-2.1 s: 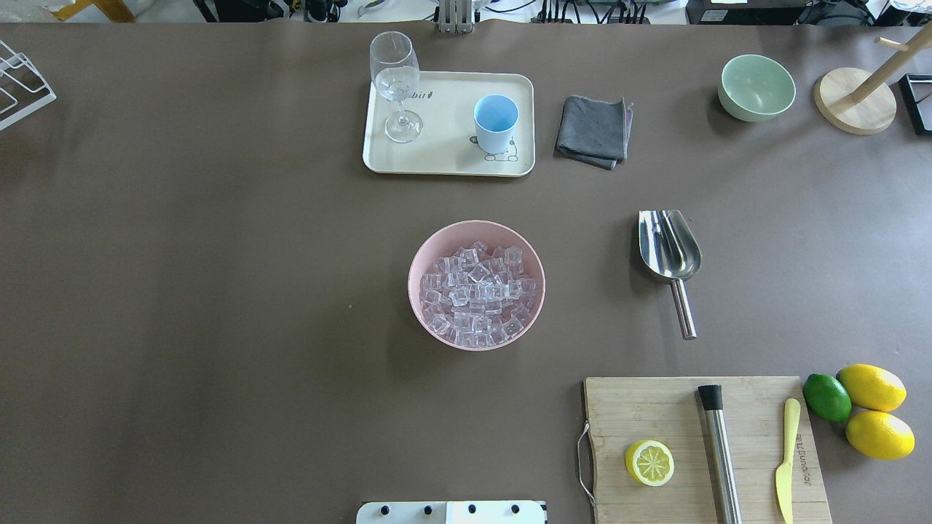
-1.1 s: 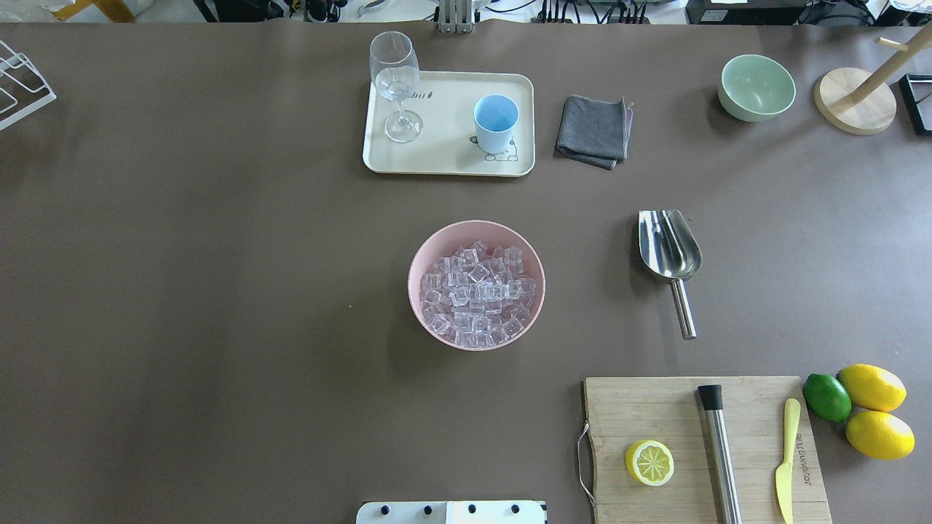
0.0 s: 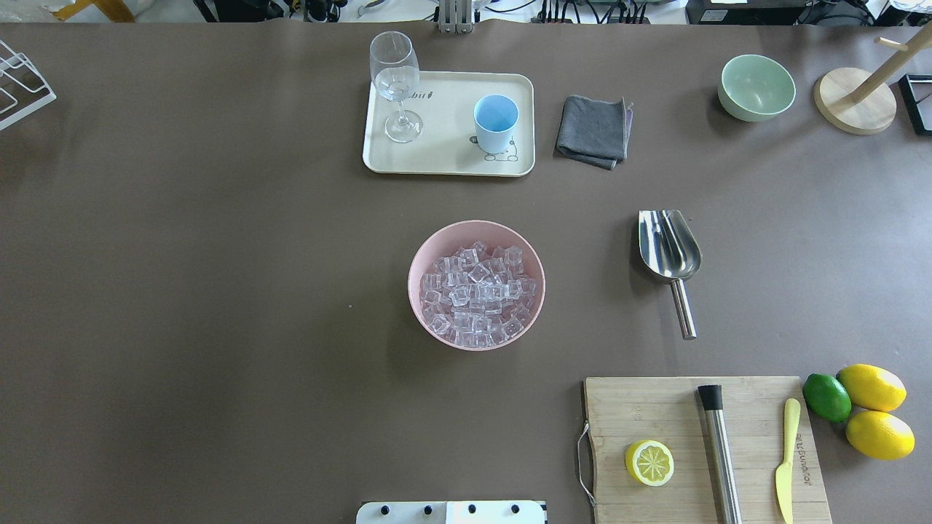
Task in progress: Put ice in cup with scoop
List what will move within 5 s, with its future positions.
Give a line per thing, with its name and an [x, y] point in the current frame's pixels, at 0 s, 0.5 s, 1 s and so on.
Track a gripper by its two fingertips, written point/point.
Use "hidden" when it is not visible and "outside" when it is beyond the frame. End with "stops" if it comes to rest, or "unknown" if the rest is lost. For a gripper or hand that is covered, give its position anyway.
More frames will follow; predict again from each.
left gripper: outside outside [17, 227]/[0, 182] [61, 241]/[31, 197] [127, 263]/[104, 215] [197, 286]/[185, 232] [259, 307]/[250, 249] [321, 337]/[314, 274] [341, 342]/[336, 279] [352, 345]/[346, 283] [373, 349]/[366, 287]
right gripper: outside outside [840, 233]/[903, 226] [758, 258]/[821, 259] [712, 282]/[775, 285] [675, 305]/[738, 308] [660, 318]/[720, 321] [657, 325]/[715, 328] [663, 327]/[707, 330] [673, 328]/[697, 331] [679, 330]/[693, 333]

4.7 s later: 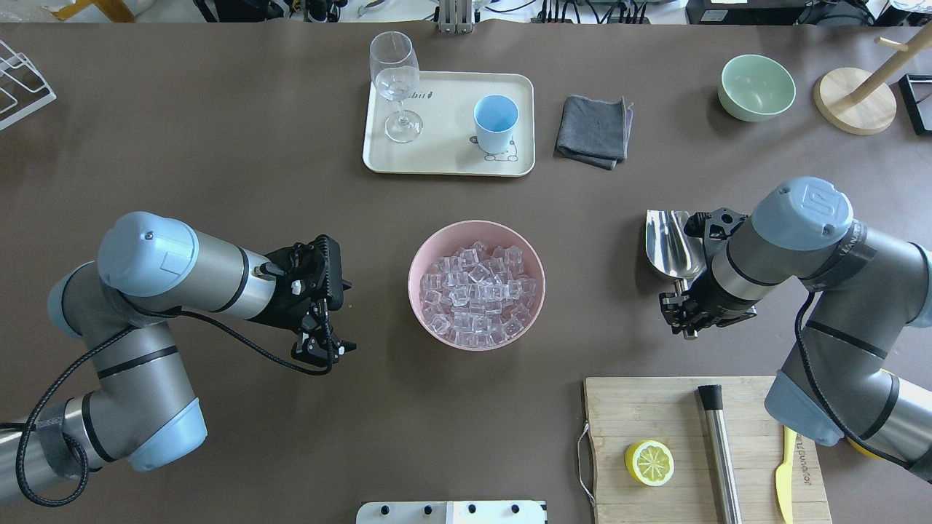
metal scoop: [677, 259] [677, 259] [703, 221] [724, 200] [692, 219] [650, 245] [610, 267] hidden hidden hidden hidden
left gripper: [357, 346]/[351, 285] [387, 352]/[380, 289] [399, 356]/[392, 295] [403, 352]/[396, 292] [402, 343]/[395, 284] [399, 335]/[393, 276] [398, 327]/[392, 269] [400, 326]/[396, 268] stops
right gripper: [677, 329]/[692, 332] [680, 330]/[694, 333] [714, 298]/[730, 298] [762, 277]/[777, 271] [747, 279]/[758, 270] [718, 286]/[725, 273] [689, 293]/[692, 279] [690, 294]/[696, 281] [684, 306]/[691, 293] [663, 316]/[672, 301] [642, 315]/[652, 300]

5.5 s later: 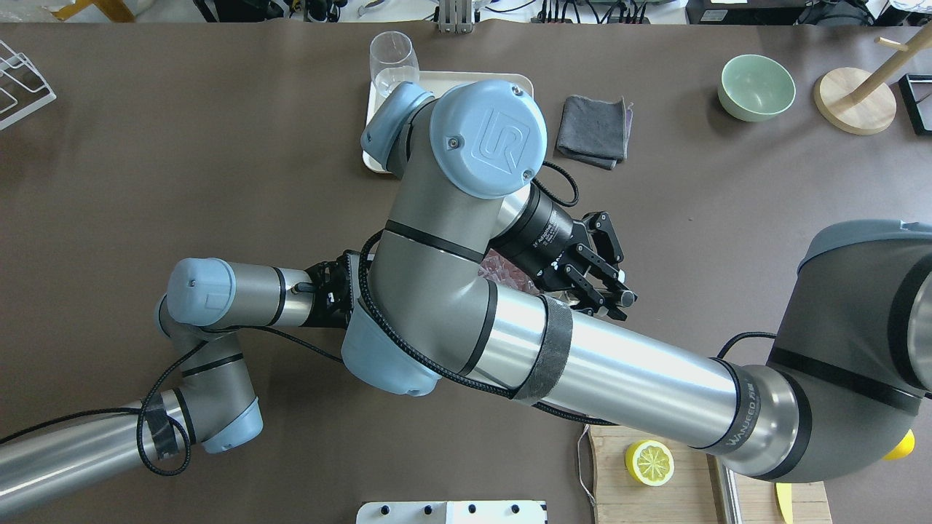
metal scoop: hidden hidden hidden hidden [546, 297] [543, 298] [538, 298] [535, 296] [529, 292] [522, 290] [518, 288]
right gripper: [620, 314]/[631, 300] [608, 318]/[617, 304] [601, 320]/[609, 306] [606, 321]/[613, 307] [616, 322]/[622, 308] [619, 323]/[625, 309] [616, 322]/[622, 308] [612, 320]/[618, 305] [607, 319]/[612, 304] [599, 318]/[605, 303] [596, 317]/[601, 303]

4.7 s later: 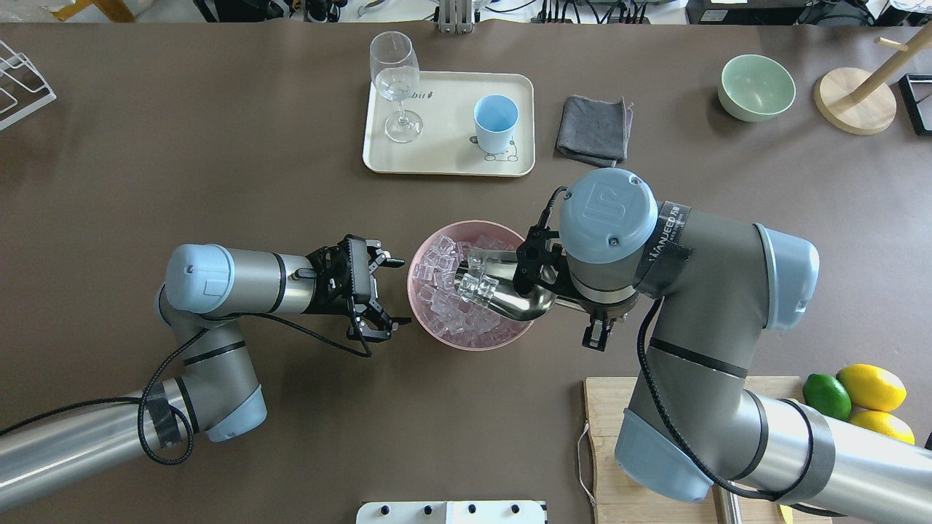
metal scoop: [518, 288] [519, 285] [521, 268] [538, 235] [556, 200] [561, 171] [529, 156] [503, 144] stops
clear ice cubes: [475, 284] [475, 280] [477, 260] [505, 231] [535, 200] [550, 173] [522, 155] [498, 140] hidden hidden hidden
left gripper: [412, 320]/[405, 263] [411, 319]/[404, 262] [407, 314]/[399, 255] [364, 299]/[353, 240] [316, 284]/[302, 224] [262, 267]/[243, 209] [189, 247]/[161, 193] [127, 230]/[92, 180] outside outside outside
right gripper: [596, 317]/[601, 303] [596, 316]/[602, 302] [600, 311]/[607, 297] [600, 294]/[610, 283] [600, 276]/[614, 268] [590, 256]/[606, 251] [551, 234]/[567, 229] [518, 212]/[534, 209] [512, 194]/[528, 198] [502, 195]/[518, 201] [500, 194]/[516, 201]

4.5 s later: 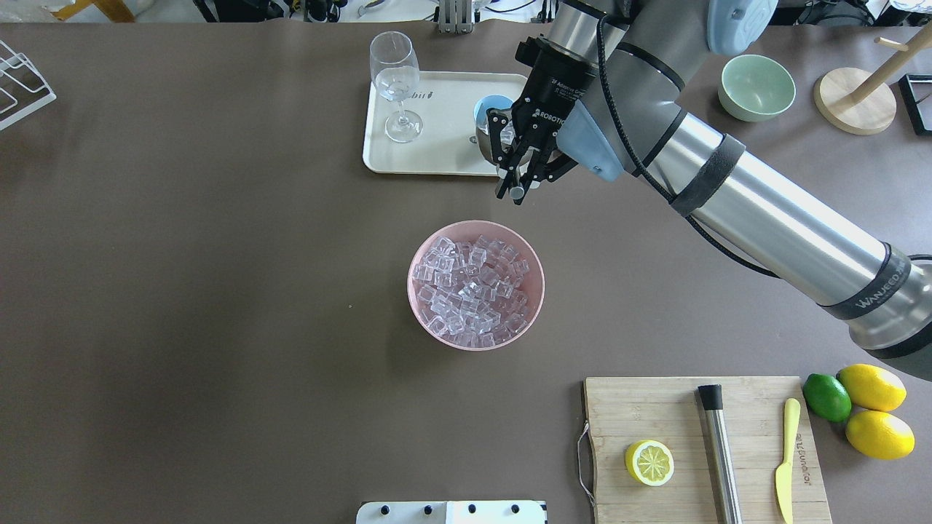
metal scoop: [501, 144] [500, 143] [498, 143] [498, 140] [497, 140] [510, 145] [566, 170] [634, 212] [646, 229] [658, 246] [668, 260]
right gripper: [502, 195]/[518, 201] [500, 194]/[516, 201] [497, 194]/[514, 201] [496, 189]/[514, 196] [495, 188]/[513, 195] [510, 195]/[527, 201] [572, 232]/[590, 231] [647, 291]/[664, 288] [656, 308]/[673, 306] [666, 325]/[682, 323] [673, 339]/[689, 338]

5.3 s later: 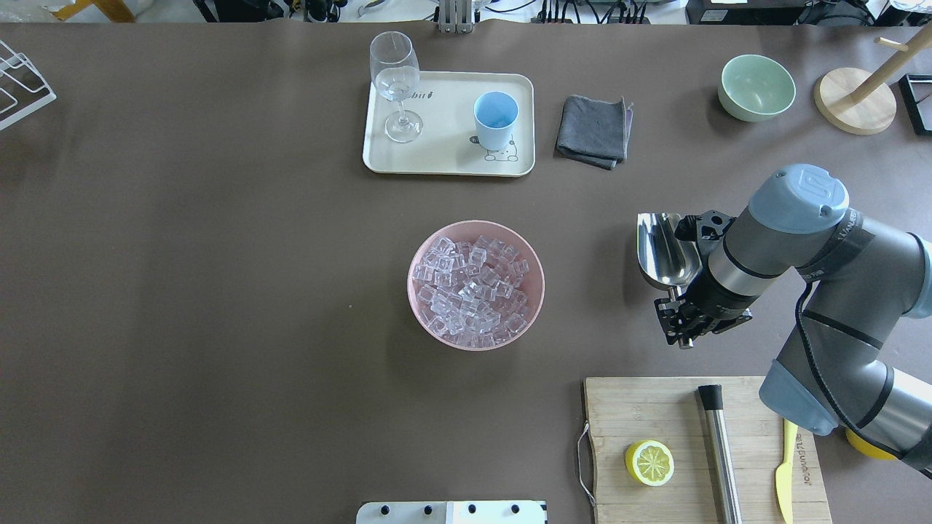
right gripper: [673, 342]/[689, 341] [673, 343]/[689, 342] [653, 342]/[704, 342] [649, 341]/[707, 341] [666, 327]/[726, 326] [696, 303]/[757, 301] [803, 270]/[866, 262] outside outside outside outside

